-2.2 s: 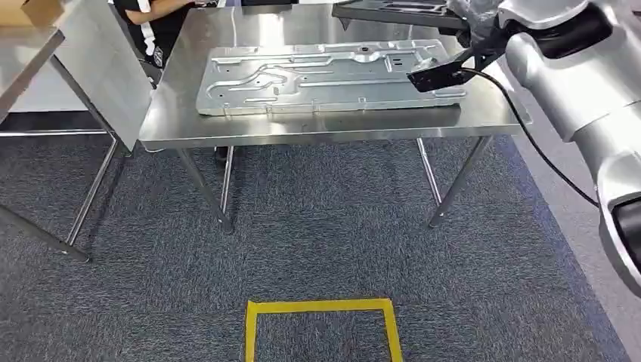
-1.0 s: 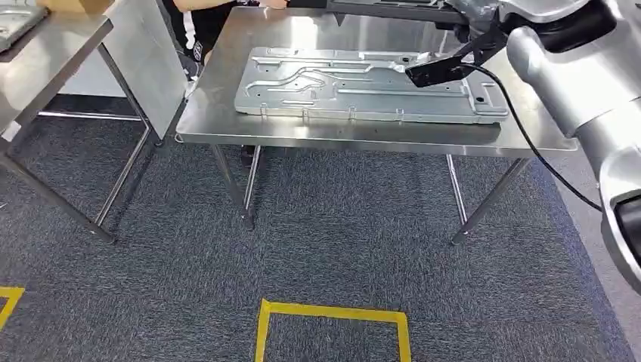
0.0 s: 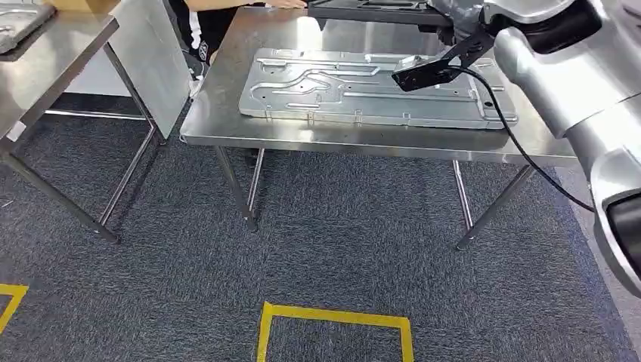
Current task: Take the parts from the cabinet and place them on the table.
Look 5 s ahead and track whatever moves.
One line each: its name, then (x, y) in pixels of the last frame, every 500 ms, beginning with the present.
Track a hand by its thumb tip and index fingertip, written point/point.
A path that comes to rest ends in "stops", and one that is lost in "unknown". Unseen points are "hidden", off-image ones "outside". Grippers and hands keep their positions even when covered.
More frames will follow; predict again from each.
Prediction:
black plastic frame part: (444, 16) (446, 18) (448, 19) (450, 21) (442, 23) (454, 28) (454, 36) (465, 36) (471, 38) (481, 49) (478, 62)
right robot hand: (441, 34)/(429, 5) (442, 35)/(431, 6) (444, 37)/(433, 7) (446, 38)/(435, 8) (437, 39)/(425, 9) (449, 45)/(438, 14) (448, 51)/(437, 20) (460, 50)/(449, 20) (464, 52)/(454, 22) (474, 63)/(465, 35) (469, 76)/(459, 48)
human hand: (293, 0)/(306, 5) (283, 0)/(293, 5) (273, 1)/(280, 5) (263, 1)/(267, 5) (260, 0)/(264, 4) (253, 1)/(257, 6) (268, 1)/(272, 7) (261, 1)/(262, 8) (264, 4)/(263, 16) (253, 9)/(262, 15) (253, 8)/(268, 17)

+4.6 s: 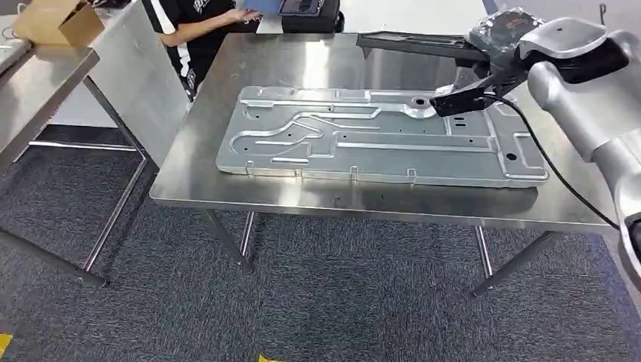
black plastic frame part: (484, 52) (477, 64) (480, 84) (472, 99) (456, 117) (438, 143) (432, 160) (434, 162) (434, 162) (432, 164) (423, 165)
dark tablet: (270, 2) (274, 3) (295, 5) (283, 1) (296, 6) (304, 14) (302, 19) (296, 21) stops
right robot hand: (477, 66)/(468, 38) (467, 78)/(457, 50) (463, 96)/(454, 70) (446, 108)/(437, 83) (431, 125)/(422, 101) (417, 150)/(408, 127) (412, 166)/(403, 144) (413, 168)/(404, 146) (414, 168)/(405, 145) (412, 170)/(407, 141) (403, 170)/(407, 131)
human hand: (250, 10)/(261, 14) (253, 7)/(269, 18) (262, 1)/(282, 14) (284, 0)/(292, 5) (277, 8)/(291, 16) (274, 16)/(286, 28) (272, 26)/(280, 38) (266, 31)/(275, 42) (253, 33)/(261, 43) (240, 30)/(244, 43) (273, 22)/(279, 41)

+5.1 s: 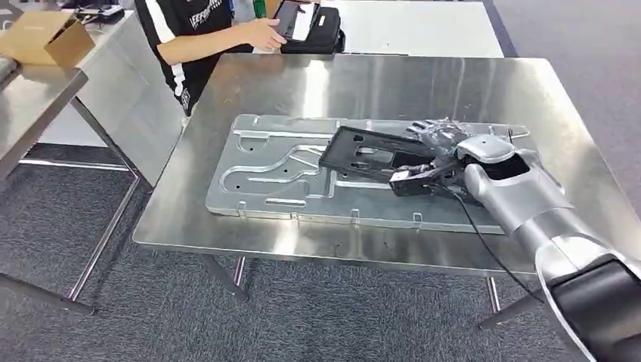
black plastic frame part: (421, 165) (429, 163) (423, 139) (431, 119) (417, 93) (410, 73) (405, 55) (399, 36) (395, 22) (394, 14) (393, 6)
dark tablet: (295, 20) (299, 16) (290, 7) (297, 2) hidden hidden hidden hidden hidden hidden hidden
right robot hand: (402, 170)/(407, 129) (417, 141)/(422, 101) (441, 115)/(449, 71) (466, 94)/(480, 46) (487, 91)/(501, 45) (501, 92)/(517, 45) (512, 93)/(529, 47) (523, 96)/(540, 49) (532, 102)/(548, 54) (537, 115)/(551, 63) (542, 127)/(553, 71)
human hand: (279, 21)/(286, 41) (282, 18)/(291, 40) (278, 8)/(286, 31) (293, 4)/(302, 13) (292, 1)/(299, 6) outside outside outside outside outside outside

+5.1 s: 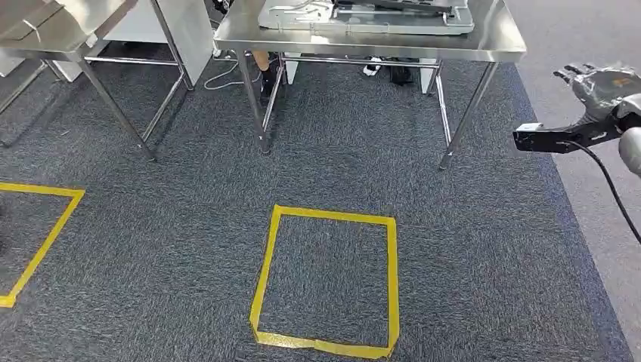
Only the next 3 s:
black plastic frame part: (393, 4) (400, 6) (405, 9) (397, 7) stops
right robot hand: (543, 130)/(554, 73) (516, 181)/(533, 138) (475, 258)/(501, 235) outside outside outside outside

